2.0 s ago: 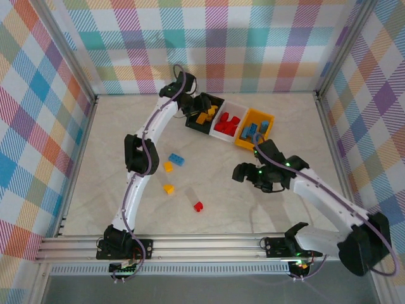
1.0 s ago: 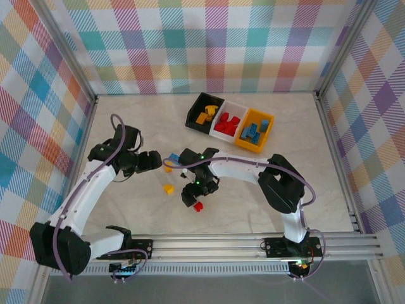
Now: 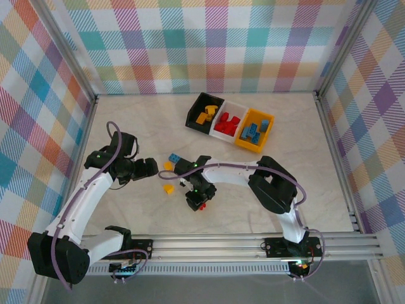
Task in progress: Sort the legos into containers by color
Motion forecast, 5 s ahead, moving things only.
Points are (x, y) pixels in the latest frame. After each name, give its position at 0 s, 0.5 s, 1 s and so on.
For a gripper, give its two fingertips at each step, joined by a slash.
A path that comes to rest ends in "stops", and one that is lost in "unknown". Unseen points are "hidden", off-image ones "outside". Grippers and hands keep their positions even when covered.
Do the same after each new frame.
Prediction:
red lego brick: (201, 206) (209, 181) (221, 170) (221, 170) (222, 169) (224, 163) (226, 154) (227, 142) (228, 131) (229, 126) (229, 126)
robot's left gripper: (133, 176)/(153, 170) (133, 177)/(153, 171) (135, 177)/(155, 172) (136, 178)/(156, 172) (137, 177)/(157, 170) (140, 176)/(160, 169) (142, 175)/(161, 168) (144, 176)/(163, 169) (152, 177)/(170, 173) (156, 182)/(175, 180) (155, 188)/(174, 187)
robot's right gripper: (197, 208)/(204, 201) (204, 180)/(212, 176) (202, 175)/(216, 169) (212, 164)/(226, 161) (216, 167)/(225, 165) (221, 167)/(226, 166) (227, 123)/(231, 123) (225, 116)/(238, 118) (226, 152)/(241, 156) (222, 172)/(238, 176) (224, 176)/(239, 181)

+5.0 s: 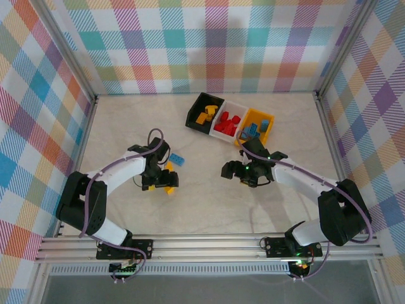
yellow lego brick: (168, 189) (168, 189) (168, 189) (168, 189) (170, 184) (180, 158) (190, 132) (202, 121) (206, 123) stops
robot's left gripper: (155, 188)/(174, 187) (155, 192)/(174, 190) (157, 192)/(175, 190) (160, 193)/(175, 191) (162, 192)/(173, 191) (170, 182)/(179, 181) (186, 136)/(194, 135) (200, 117)/(210, 113) (186, 127)/(200, 125) (158, 167)/(175, 165) (160, 174)/(174, 172)
robot's right gripper: (224, 176)/(240, 181) (224, 177)/(240, 183) (224, 178)/(240, 183) (224, 178)/(239, 184) (224, 179)/(239, 184) (224, 179)/(240, 184) (230, 178)/(247, 184) (237, 181)/(253, 188) (232, 179)/(248, 186) (221, 178)/(237, 184) (219, 179)/(234, 185)

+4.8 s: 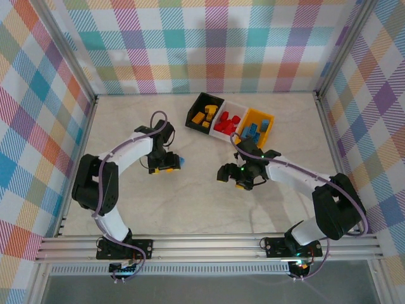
yellow lego brick: (168, 167) (168, 167) (168, 158) (168, 150) (179, 137) (199, 120) (206, 114) stops
robot's left gripper: (159, 172)/(175, 169) (160, 173)/(173, 171) (160, 172)/(169, 170) (161, 169)/(167, 168) (187, 110)/(192, 108) (199, 109)/(208, 104) (202, 113)/(212, 108) (182, 112)/(196, 108) (145, 156)/(168, 151) (135, 192)/(155, 179) (131, 197)/(151, 183)
robot's right gripper: (219, 180)/(235, 186) (218, 178)/(233, 183) (216, 177)/(232, 182) (214, 176)/(230, 181) (224, 175)/(240, 180) (236, 181)/(253, 188) (237, 182)/(253, 189) (219, 169)/(235, 172) (194, 154)/(210, 154) (173, 162)/(186, 154) (176, 163)/(187, 153)

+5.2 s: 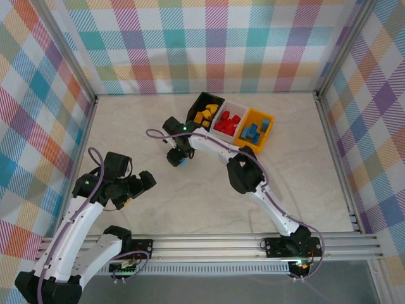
blue lego brick: (177, 160) (183, 156) (194, 147) (252, 115) (252, 125) (254, 130) stops
robot's left gripper: (130, 198)/(151, 184) (130, 197)/(151, 183) (131, 185)/(152, 172) (130, 169)/(152, 159) (121, 173)/(144, 163) (119, 174)/(142, 165) (124, 165)/(146, 156) (119, 155)/(143, 147) (117, 155)/(142, 151) (111, 157)/(137, 154) (120, 150)/(143, 149)
robot's right gripper: (175, 162)/(186, 152) (174, 162)/(179, 157) (188, 148)/(194, 146) (249, 111)/(255, 114) (249, 120)/(255, 124) (247, 119)/(258, 128) (250, 114)/(268, 125) (262, 121)/(285, 121) (265, 132)/(288, 130) (261, 147)/(282, 146) (259, 145)/(280, 142)

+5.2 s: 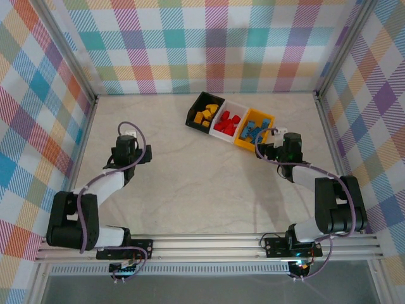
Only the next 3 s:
robot's left gripper: (122, 150)/(144, 148) (130, 151)/(151, 149) (131, 154)/(152, 153) (130, 150)/(151, 149) stops

